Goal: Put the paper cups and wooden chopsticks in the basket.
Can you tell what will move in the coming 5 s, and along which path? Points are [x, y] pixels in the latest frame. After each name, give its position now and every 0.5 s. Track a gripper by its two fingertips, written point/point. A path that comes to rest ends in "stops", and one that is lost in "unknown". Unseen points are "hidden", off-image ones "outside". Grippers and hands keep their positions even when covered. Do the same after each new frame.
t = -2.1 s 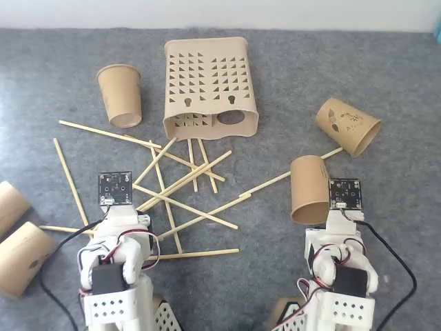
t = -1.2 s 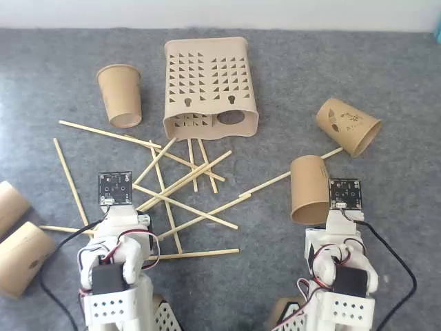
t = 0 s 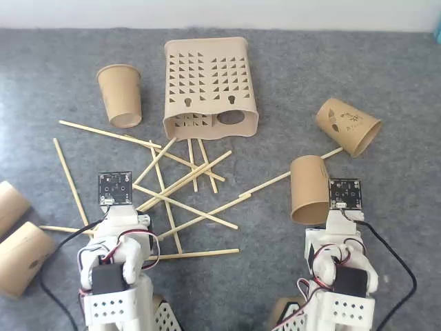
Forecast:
left gripper: [124, 203]/[130, 203] [124, 203]/[130, 203] [124, 203]/[130, 203] [124, 203]/[130, 203] [115, 198]/[135, 191] [108, 188]/[140, 178] [113, 165]/[147, 161] [139, 131]/[169, 133] [152, 115]/[181, 114] [153, 121]/[181, 121] [155, 120]/[179, 116]
right gripper: [331, 209]/[336, 209] [331, 209]/[336, 209] [331, 209]/[336, 209] [331, 209]/[336, 209] [332, 206]/[337, 206] [333, 202]/[339, 202] [335, 195]/[341, 196] [333, 188]/[340, 189] [333, 189]/[339, 190] stops

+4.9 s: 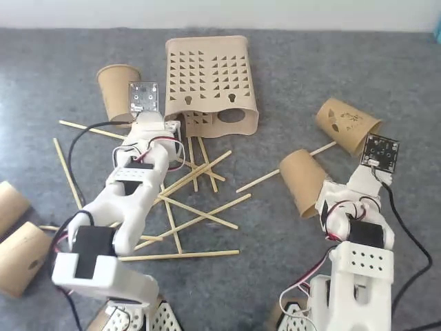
beige plastic basket: [210, 88] [210, 87] [217, 90] [229, 87] [241, 77] [242, 81] [237, 89] [231, 86] [250, 83] [250, 85] [244, 89]
left gripper: [154, 120]/[181, 116] [160, 118]/[175, 114] [168, 110]/[177, 107] [177, 93]/[185, 90] [186, 71]/[194, 70] [186, 74]/[194, 74] [177, 76]/[185, 76] [176, 72]/[184, 70] [196, 68]/[204, 66] [196, 68]/[204, 67] [189, 70]/[197, 69]

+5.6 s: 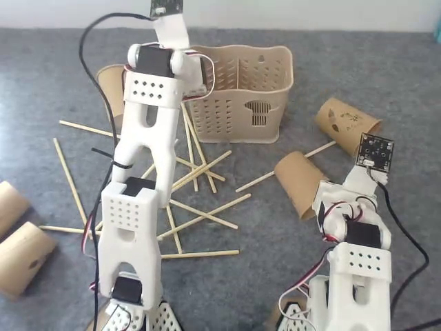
brown paper cup: [306, 185] [306, 185] [307, 185] [309, 183] [311, 182] [311, 181] [311, 181] [312, 181] [312, 176] [310, 167] [310, 169]
left gripper: [181, 72]/[189, 72] [163, 69]/[194, 59] [143, 84]/[187, 69] [122, 126]/[163, 113] [100, 168]/[140, 157] [98, 178]/[134, 164] [99, 180]/[134, 162] stops
right gripper: [329, 192]/[336, 194] [329, 192]/[336, 194] [334, 192]/[341, 193] [346, 191]/[356, 192] [358, 190]/[370, 191] [346, 192]/[370, 184] [331, 195]/[365, 176] [326, 195]/[356, 172] [324, 185]/[356, 163] [323, 162]/[353, 145] [323, 162]/[347, 150]

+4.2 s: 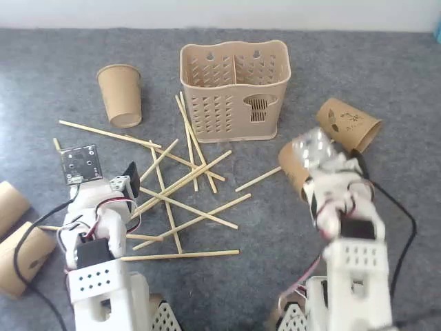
brown paper cup: [310, 171] [311, 164] [309, 173] [308, 181] [307, 187] [311, 179] [315, 171] [319, 157] [317, 119] [289, 77] [267, 61]
right gripper: [323, 172]/[355, 150] [323, 156]/[351, 141] [323, 166]/[343, 156] [323, 177]/[335, 170] [323, 183]/[329, 179] [327, 173]/[333, 170] [331, 163]/[337, 160] [336, 148]/[342, 146] [339, 114]/[346, 112] [315, 82]/[322, 81] [296, 67]/[304, 66]

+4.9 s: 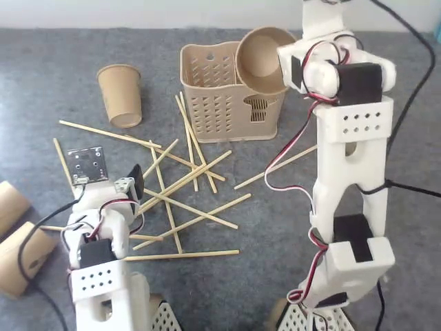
brown paper cup: [267, 61] [267, 61] [267, 61] [267, 61] [267, 61] [265, 54] [263, 53] [260, 74] stops
left gripper: [105, 181]/[139, 163] [105, 181]/[139, 164] [105, 181]/[139, 164] [105, 181]/[139, 164] [105, 181]/[139, 164] [105, 181]/[139, 164] [105, 181]/[139, 164] [105, 181]/[138, 164] [92, 187]/[124, 170] [28, 218]/[55, 198] outside
right gripper: [291, 66]/[299, 64] [312, 75]/[325, 72] [333, 84]/[351, 81] [321, 100]/[338, 96] [288, 119]/[299, 117] [278, 99]/[287, 97] [272, 77]/[281, 75] [270, 89]/[279, 87] [285, 122]/[294, 120] [296, 162]/[302, 160] [297, 175]/[303, 173]

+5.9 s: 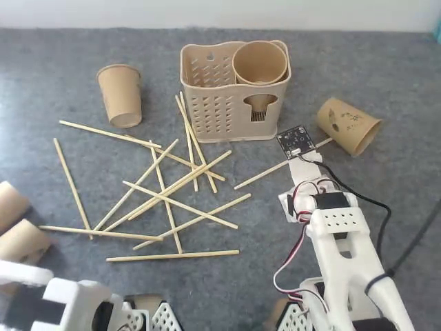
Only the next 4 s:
brown paper cup: [14, 256] hidden hidden hidden hidden hidden [46, 252] [42, 257] [39, 261]
left gripper: outside outside outside [10, 224]/[40, 197] [12, 232]/[42, 206] [13, 239]/[44, 216] [13, 240]/[43, 220] [8, 218]/[33, 201] [18, 193]/[40, 180]

